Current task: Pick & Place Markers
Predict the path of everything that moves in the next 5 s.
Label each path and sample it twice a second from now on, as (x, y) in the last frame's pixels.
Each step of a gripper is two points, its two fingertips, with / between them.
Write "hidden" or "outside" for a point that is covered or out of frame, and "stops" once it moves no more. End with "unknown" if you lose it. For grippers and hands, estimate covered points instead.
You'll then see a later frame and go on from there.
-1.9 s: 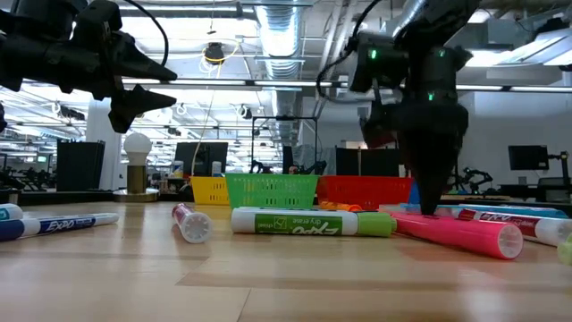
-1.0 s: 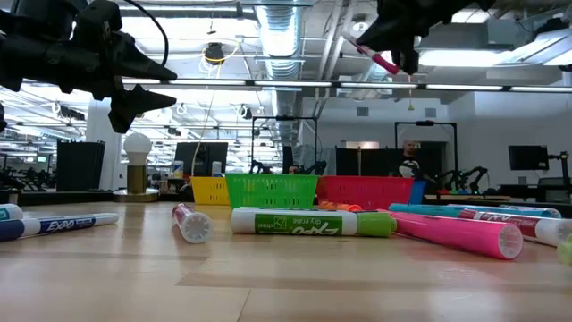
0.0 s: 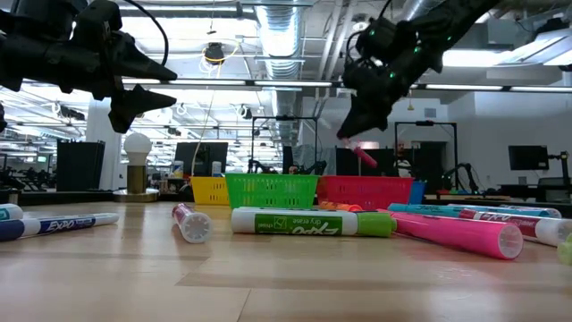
red-capped thin marker: (359, 152) (358, 161) (357, 168) (357, 169) (357, 169) hidden hidden hidden hidden hidden hidden
robot's right gripper: (338, 138)/(339, 139) (343, 161)/(343, 161) (347, 169)/(347, 169) (347, 169)/(347, 169) (347, 169)/(346, 170) (347, 191)/(347, 191) (347, 191)/(346, 191) (345, 129)/(344, 133) (373, 30)/(369, 42) (388, 25)/(384, 40) (370, 142)/(375, 147)

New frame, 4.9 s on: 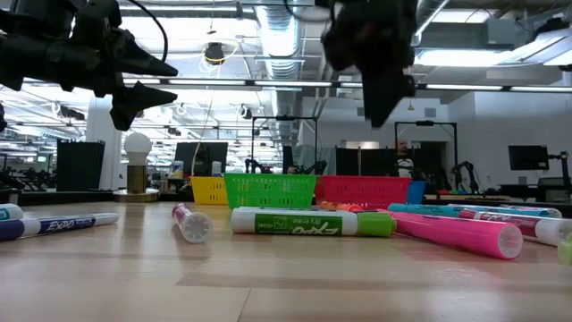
dark green marker: hidden hidden hidden hidden hidden (384, 166) (393, 102) (388, 77) (369, 107) (351, 138) (356, 169)
robot's right gripper: (372, 122)/(377, 128) (373, 204)/(380, 204) (356, 207)/(367, 206) (357, 216)/(370, 215) (360, 223)/(369, 222) (361, 203)/(364, 204) (381, 99)/(383, 100) (380, 50)/(380, 52) (362, 82)/(362, 83) (349, 141)/(349, 141) (353, 171)/(353, 172)

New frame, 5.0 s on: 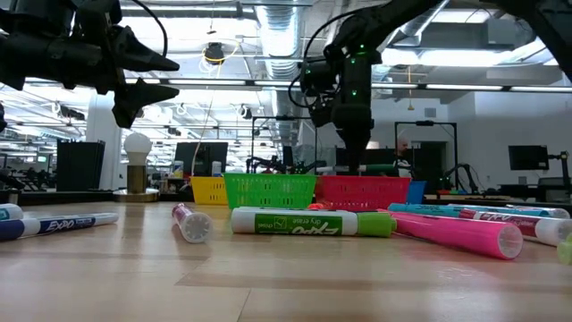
robot's left gripper: (181, 93)/(179, 69) (181, 92)/(179, 68) (182, 91)/(179, 67) (183, 79)/(180, 54) outside outside (186, 14)/outside (200, 69)/(220, 30) (83, 129)/(122, 101) (70, 185)/(111, 172) (26, 231)/(72, 228)
robot's right gripper: (353, 171)/(353, 172) (353, 180)/(354, 180) (351, 179)/(352, 179) (349, 173)/(351, 174) (329, 79)/(330, 82) (367, 59)/(367, 64) (399, 45)/(398, 51) (421, 31)/(419, 38) stops

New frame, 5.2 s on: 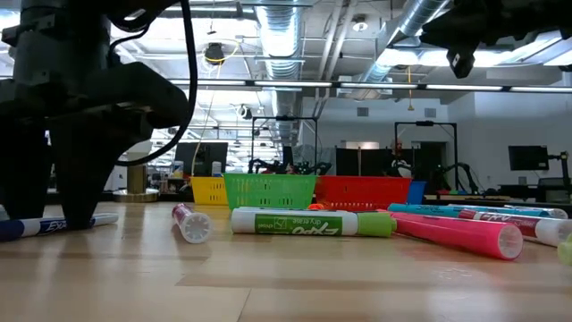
dark blue Expo marker: (52, 224) (48, 224) (68, 223) hidden hidden hidden hidden (309, 11) (309, 11) (308, 15) (307, 24)
robot's left gripper: (33, 234)/(78, 231) (63, 230)/(97, 227) (109, 224)/(114, 224) (175, 105)/(179, 102) outside outside (311, 2)/outside (309, 4)/outside (309, 4)/outside (309, 7)/(310, 1) (308, 11)/(310, 4)
robot's right gripper: (421, 32)/(419, 39) (422, 35)/(420, 42) (422, 34)/(420, 41) (422, 35)/(420, 42) (411, 32)/(409, 40) (354, 16)/(350, 37) (321, 3)/(315, 36) outside/(311, 30) (296, 2)/(293, 36) (295, 6)/(292, 36) (295, 21)/(295, 25)

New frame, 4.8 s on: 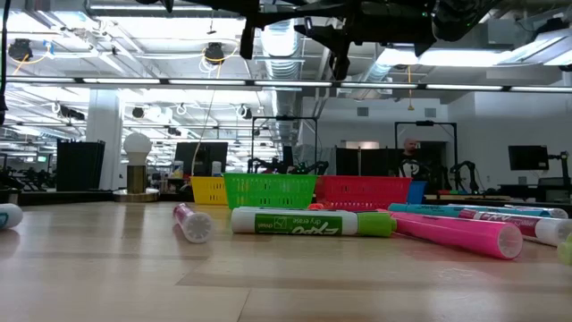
dark blue Expo marker: (307, 19) (308, 33) (343, 78) (361, 91) (366, 127) (368, 154) hidden hidden hidden hidden hidden
robot's left gripper: (308, 10)/(309, 4) (307, 13)/(310, 2) (251, 32)/(259, 15) (235, 46)/(242, 32) (193, 86)/(197, 73) (181, 105)/(185, 94) stops
robot's right gripper: (295, 17)/(294, 30) (295, 25)/(295, 29) (330, 81)/(330, 84) (355, 94)/(355, 96) (353, 136)/(354, 137) (361, 177)/(361, 177) (364, 201)/(363, 201) (363, 196)/(362, 196) (391, 110)/(391, 112) (470, 110)/(473, 114) (496, 154)/(514, 160)

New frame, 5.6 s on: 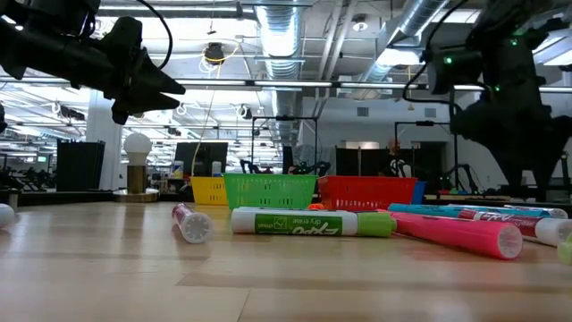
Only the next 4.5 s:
white marker with clear cap: (536, 214) (536, 214) (535, 208) (481, 167) (366, 86) (294, 43) (254, 35) (241, 30) (242, 37) (243, 44)
robot's left gripper: (182, 104)/(185, 92) (182, 103)/(185, 91) (183, 101)/(186, 89) (184, 98)/(187, 85) (191, 77)/(192, 60) (218, 52)/(218, 30) (256, 43)/(256, 16) (257, 43)/(258, 21) (257, 33)/(258, 25) (257, 39)/(257, 32)
robot's right gripper: (518, 186)/(545, 187) (530, 215)/(556, 217) (536, 217)/(542, 218) (489, 176)/(494, 177) (355, 76)/(357, 80) (292, 49)/(294, 54) (247, 33)/(247, 39) (240, 26)/(241, 32) (241, 29)/(242, 38) (256, 42)/(257, 62)

